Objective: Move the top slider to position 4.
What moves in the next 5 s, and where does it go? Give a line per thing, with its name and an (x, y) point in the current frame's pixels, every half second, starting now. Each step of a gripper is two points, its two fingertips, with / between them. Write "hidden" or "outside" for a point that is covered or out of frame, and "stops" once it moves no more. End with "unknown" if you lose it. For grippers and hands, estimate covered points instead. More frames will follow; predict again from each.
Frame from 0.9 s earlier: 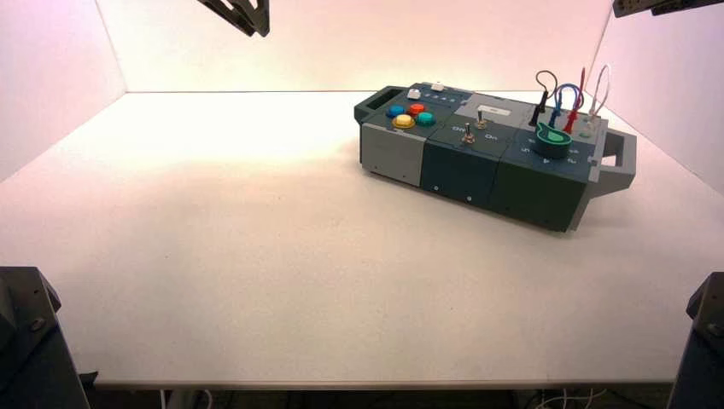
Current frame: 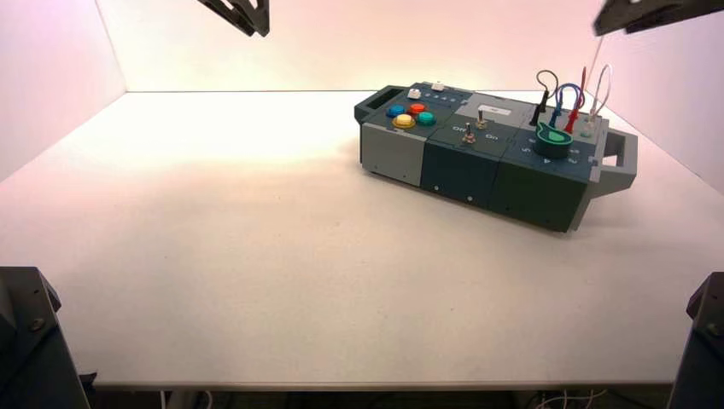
robot's right gripper: (608, 8)/(688, 12) outside (440, 17)/(440, 17) (414, 42)/(415, 42) (423, 63)/(424, 63) (425, 67)/(425, 67) (434, 68)/(435, 68) (435, 76)/(435, 76) (435, 80)/(436, 80) stops

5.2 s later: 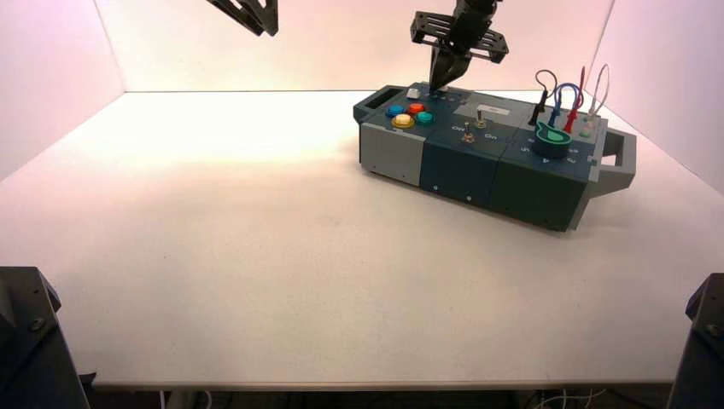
robot's right gripper: (439, 78)/(440, 78) (437, 65)/(437, 65) (438, 74)/(439, 74) (440, 75)/(440, 75) (440, 77)/(441, 77) (442, 77)/(442, 78) (445, 77)/(445, 78) (447, 61)/(448, 61) (459, 17)/(459, 18) outside outside

